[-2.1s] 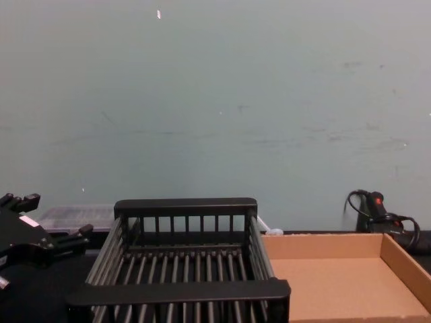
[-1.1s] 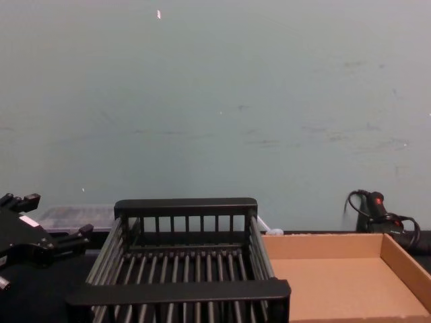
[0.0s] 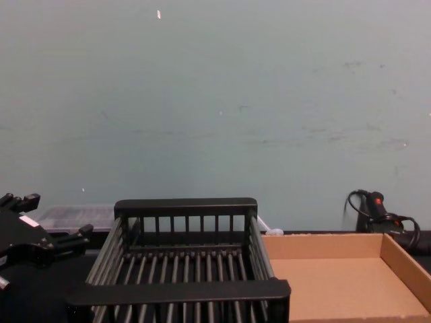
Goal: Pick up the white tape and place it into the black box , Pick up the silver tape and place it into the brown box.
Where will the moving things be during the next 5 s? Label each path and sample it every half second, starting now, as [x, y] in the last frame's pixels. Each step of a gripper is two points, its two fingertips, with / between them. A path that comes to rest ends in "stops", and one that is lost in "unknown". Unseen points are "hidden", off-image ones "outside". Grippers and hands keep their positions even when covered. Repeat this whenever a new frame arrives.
white tape roll: hidden hidden hidden hidden hidden [428, 305] [373, 273] [318, 241] [272, 224] [235, 220] [227, 218]
right gripper: outside outside outside outside outside outside outside [317, 213]/[323, 207] [282, 202]/[289, 195] [246, 197]/[253, 191] [238, 195]/[244, 189]

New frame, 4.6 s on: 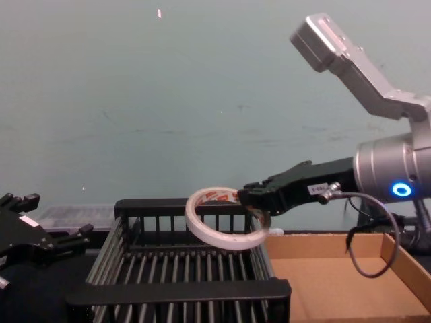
white tape roll: [228, 219] [226, 217] [215, 279] [214, 284] [213, 288] stops
right gripper: [239, 196]/[245, 190] [238, 195]/[244, 188] [230, 200]/[249, 186] [227, 205]/[257, 182] [237, 206]/[274, 177] [278, 217]/[312, 184] [333, 272]/[348, 234] [372, 322]/[373, 295] [384, 322]/[414, 318] outside outside

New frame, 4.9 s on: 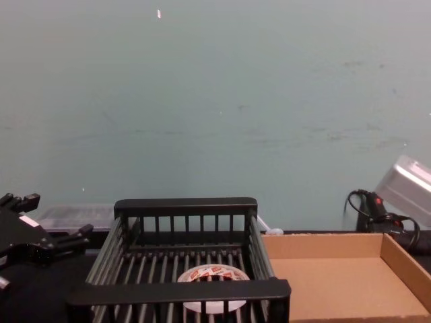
silver tape roll: hidden hidden hidden hidden hidden hidden hidden [361, 289] [366, 264] [367, 286] [368, 298]
right gripper: outside outside outside outside outside outside outside [361, 271]/[369, 263] [367, 247]/[375, 241] [364, 246]/[379, 236] [356, 251]/[384, 234]

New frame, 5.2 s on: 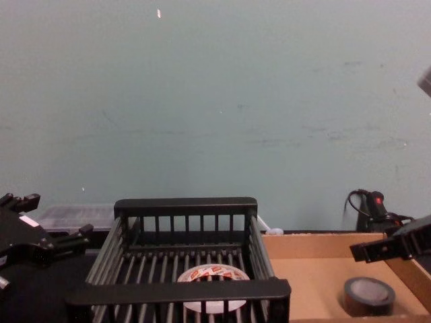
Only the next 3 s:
right gripper: [352, 253]/[387, 233] [357, 239]/[392, 220] [371, 242]/[403, 225] [386, 245]/[414, 231] [395, 247]/[420, 234] stops

